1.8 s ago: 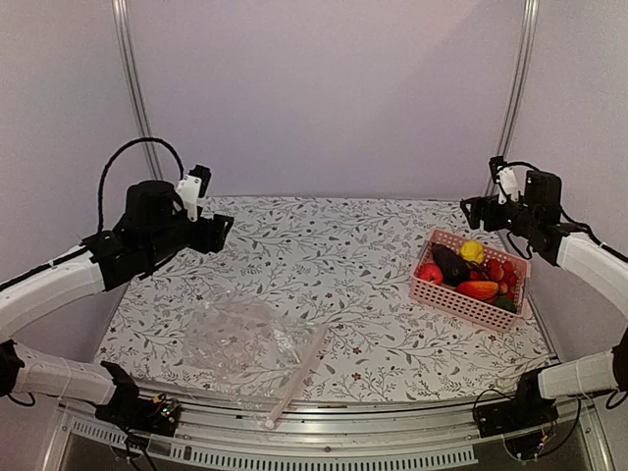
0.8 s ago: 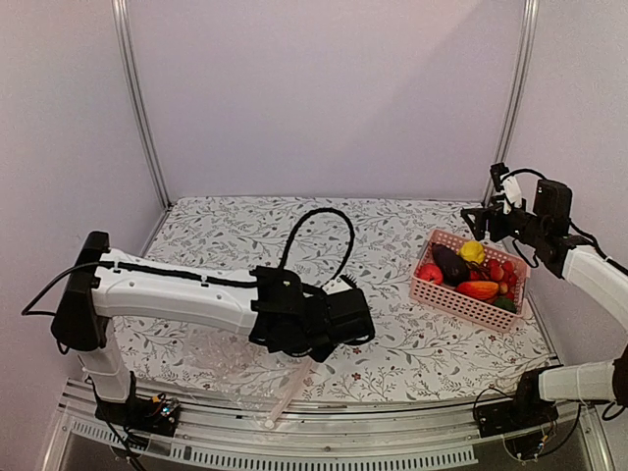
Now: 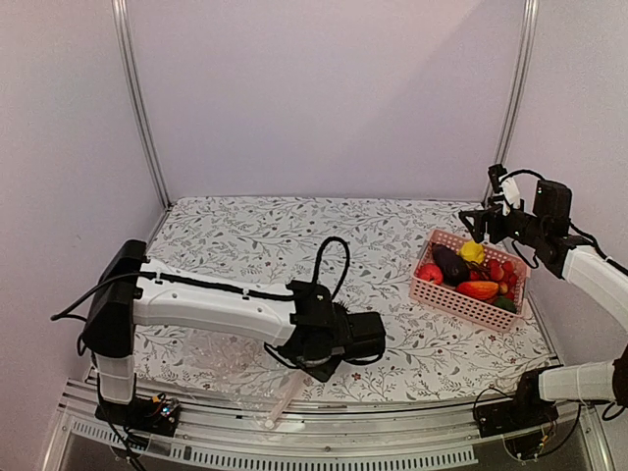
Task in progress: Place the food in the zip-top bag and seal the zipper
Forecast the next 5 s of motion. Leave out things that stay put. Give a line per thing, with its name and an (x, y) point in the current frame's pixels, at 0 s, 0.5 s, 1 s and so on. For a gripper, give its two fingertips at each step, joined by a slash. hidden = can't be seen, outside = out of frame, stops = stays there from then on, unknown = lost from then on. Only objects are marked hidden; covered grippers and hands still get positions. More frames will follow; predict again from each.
clear zip-top bag: (251, 351) (250, 352) (248, 348) (272, 292) (313, 269) (325, 267) (338, 265) (343, 251) (340, 250) (332, 240) (330, 237)
robot's left gripper: (298, 350)/(320, 364) (289, 357)/(304, 368) (286, 363)/(286, 363) (297, 276)/(297, 276) (339, 244)/(339, 244) (349, 251)/(349, 251) (342, 248)/(348, 248) (347, 256)/(361, 255) (322, 233)/(322, 233) (311, 234)/(311, 234) (276, 207)/(276, 207)
robot's right gripper: (461, 214)/(489, 200) (461, 214)/(489, 201) (461, 215)/(488, 201) (412, 219)/(430, 204) (351, 236)/(366, 222) (352, 235)/(372, 229) (363, 240)/(363, 240) (364, 228)/(365, 228) (381, 231)/(384, 231) (361, 238)/(379, 225) (426, 211)/(445, 196)

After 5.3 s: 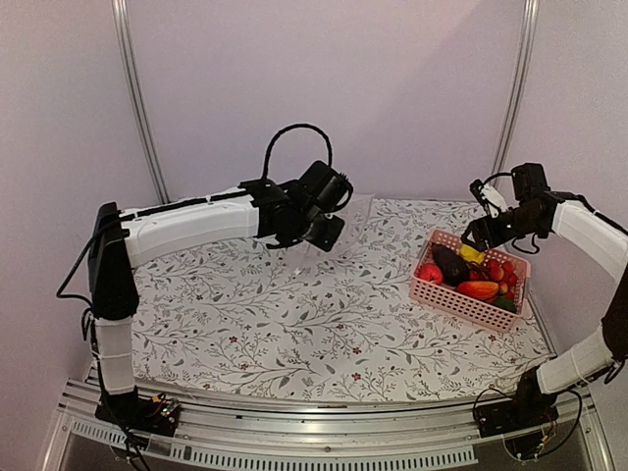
clear zip-top bag: (330, 235) (326, 236) (330, 240) (334, 244) (342, 242) (349, 240) (350, 236) (348, 235) (341, 243) (335, 234) (320, 212)
yellow pear: (472, 253) (472, 253) (471, 254) (469, 254) (471, 240) (466, 224) (420, 219) (383, 224) (364, 238) (335, 245) (321, 226)
robot's left gripper: (322, 226)/(322, 226) (315, 236)/(315, 236) (323, 237)/(323, 237) (325, 243)/(325, 243) (333, 248)/(333, 248) (346, 239)/(346, 239) (351, 236)/(351, 236) (356, 225)/(356, 225) (360, 229)/(360, 229) (343, 234)/(343, 234) (310, 193)/(310, 193)
robot's right gripper: (463, 239)/(485, 230) (470, 254)/(491, 251) (465, 249)/(481, 248) (463, 246)/(482, 246) (463, 252)/(475, 253) (473, 218)/(485, 216) (418, 209)/(424, 202) (391, 223)/(402, 218) (370, 229)/(383, 220) (382, 216)/(400, 202) (443, 240)/(458, 232)

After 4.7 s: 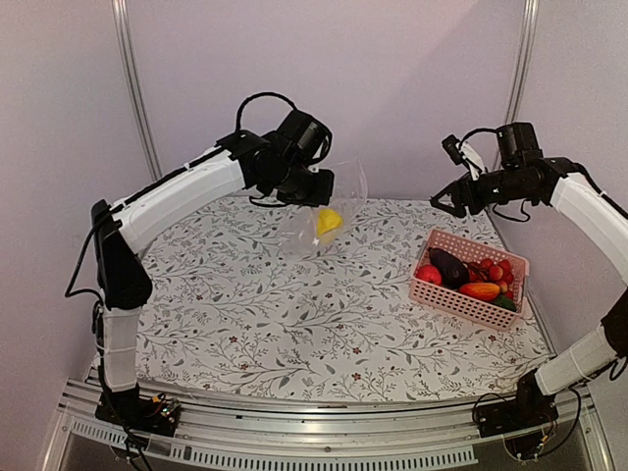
clear zip-top bag: (325, 212) (315, 212) (317, 227) (321, 234) (327, 232) (341, 229) (348, 220) (342, 222) (334, 227) (335, 230) (330, 233)
yellow pear: (328, 223) (315, 229) (316, 243) (319, 249) (326, 247) (345, 245) (358, 227) (344, 237) (331, 244) (330, 244) (324, 246)
purple eggplant: (448, 267) (448, 267) (448, 266) (447, 246) (434, 212) (391, 172) (370, 161) (362, 205) (348, 233) (343, 238) (341, 238)
robot's left gripper: (322, 198)/(322, 198) (306, 200)/(306, 200) (304, 219)/(304, 219) (309, 223)/(309, 223) (321, 220)/(321, 220) (336, 215)/(336, 215) (350, 192)/(350, 192) (351, 198)/(351, 198) (336, 208)/(336, 208) stops
robot's right gripper: (431, 203)/(446, 193) (444, 256)/(460, 247) (439, 268)/(459, 257) (440, 268)/(458, 260) (433, 219)/(447, 210) (389, 190)/(395, 175) (370, 171)/(375, 158) (366, 191)/(377, 172) (378, 193)/(392, 179) (373, 228)/(382, 221) (367, 237)/(368, 237)

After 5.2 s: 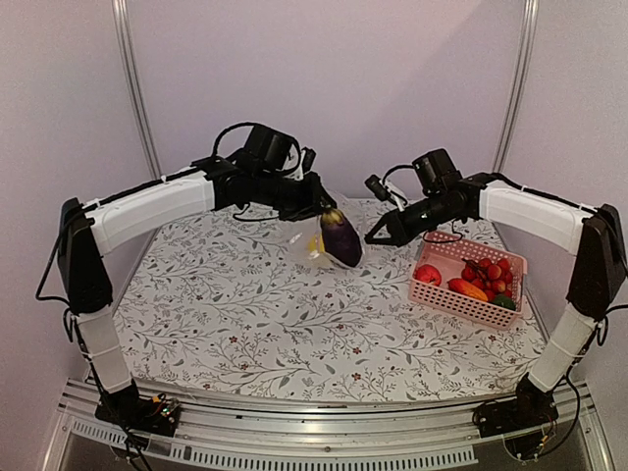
clear zip-top bag: (329, 234) (332, 231) (327, 220) (327, 232) (324, 235) (326, 235) (326, 235) (328, 236) (331, 236) (338, 234) (344, 236)
yellow pear: (322, 247) (345, 250) (320, 238) (338, 251) (336, 248) (337, 247) stops
purple eggplant: (341, 238) (319, 259) (308, 251) (327, 259) (330, 259) (331, 259) (331, 259) (332, 259) (333, 260) (338, 260) (344, 261)
bunch of red lychees: (488, 277) (488, 277) (488, 277) (488, 277) (488, 277) (488, 277) (488, 277) (486, 274) (470, 247) (439, 176) (387, 179)
orange-red mango: (468, 290) (468, 290) (468, 290) (468, 290) (468, 290) (468, 290) (468, 290) (465, 288) (452, 274) (463, 266) (463, 266)
robot's left gripper: (331, 208)/(335, 206) (310, 197)/(310, 197) (307, 187)/(307, 187) (306, 201)/(306, 201) (308, 202)/(308, 202) (311, 202)/(311, 202) (313, 203)/(313, 203) (315, 206)/(315, 206) (321, 206)/(321, 206) (330, 202)/(330, 202) (338, 203)/(338, 203)
robot's right gripper: (366, 240)/(367, 240) (364, 219)/(364, 219) (364, 211)/(364, 211) (363, 208)/(369, 205) (417, 208)/(426, 203) (451, 253)/(464, 244) (461, 259)/(474, 246) (466, 259)/(468, 257) (471, 210)/(472, 209) (453, 126)/(454, 125) (405, 119)/(405, 118)

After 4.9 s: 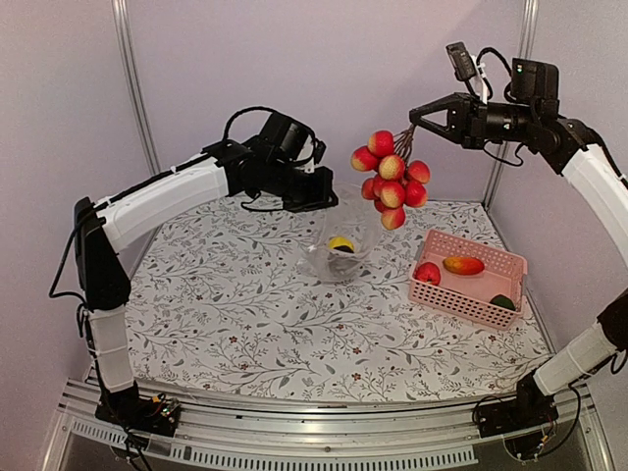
clear zip-top bag: (342, 235) (351, 241) (353, 242) (353, 242) (349, 242) (343, 242) (340, 243) (339, 243) (333, 241) (328, 241) (328, 241)
purple eggplant: (342, 260) (350, 265) (353, 264) (354, 265) (352, 264) (349, 263) (347, 263) (346, 262) (346, 262) (340, 267) (339, 268)
bunch of red lychees: (391, 178) (366, 189) (367, 200) (364, 215) (354, 233) (345, 249) (339, 260) (337, 264) (334, 267) (324, 268) (323, 269)
robot's left gripper: (337, 203)/(337, 203) (347, 199)/(347, 199) (347, 203)/(347, 203) (344, 204)/(344, 204) (343, 203)/(343, 203) (342, 202)/(342, 202) (343, 201)/(343, 201) (331, 207)/(343, 204) (315, 209)/(315, 209) stops
robot's right gripper: (411, 117)/(411, 116) (381, 130)/(381, 129) (374, 160)/(375, 159) (367, 172)/(368, 171) (359, 186)/(367, 173) (370, 223)/(374, 207) (351, 288)/(348, 263) (346, 256)/(346, 255) (344, 239)/(344, 237) (374, 218)/(377, 196) (424, 229)/(432, 216)

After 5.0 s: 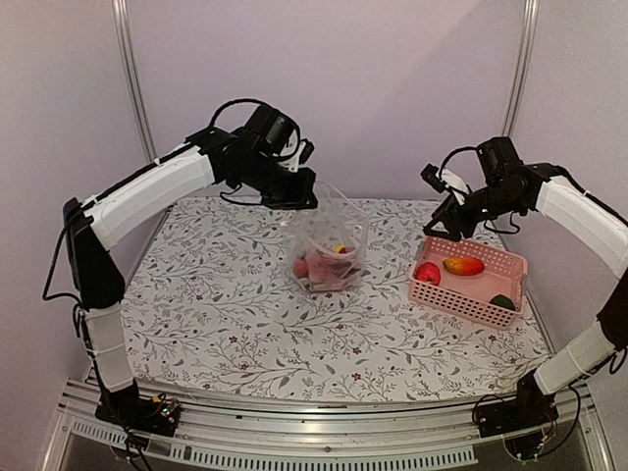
red apple: (427, 275) (427, 275) (427, 275) (428, 274) (434, 237) (390, 220) (343, 230) (333, 281) stops
robot's left gripper: (316, 205)/(316, 205) (316, 214)/(316, 214) (316, 215)/(316, 215) (317, 215)/(317, 215) (318, 215)/(318, 215) (319, 213)/(319, 213) (319, 216)/(319, 216) stops
robot's right gripper: (425, 231)/(434, 218) (424, 264)/(438, 251) (422, 277)/(441, 265) (425, 279)/(438, 271) (431, 242)/(444, 232) (385, 200)/(392, 180) (345, 238)/(353, 206) (362, 218)/(373, 188) (443, 223)/(457, 208) (458, 264)/(463, 249) (459, 272)/(466, 253)

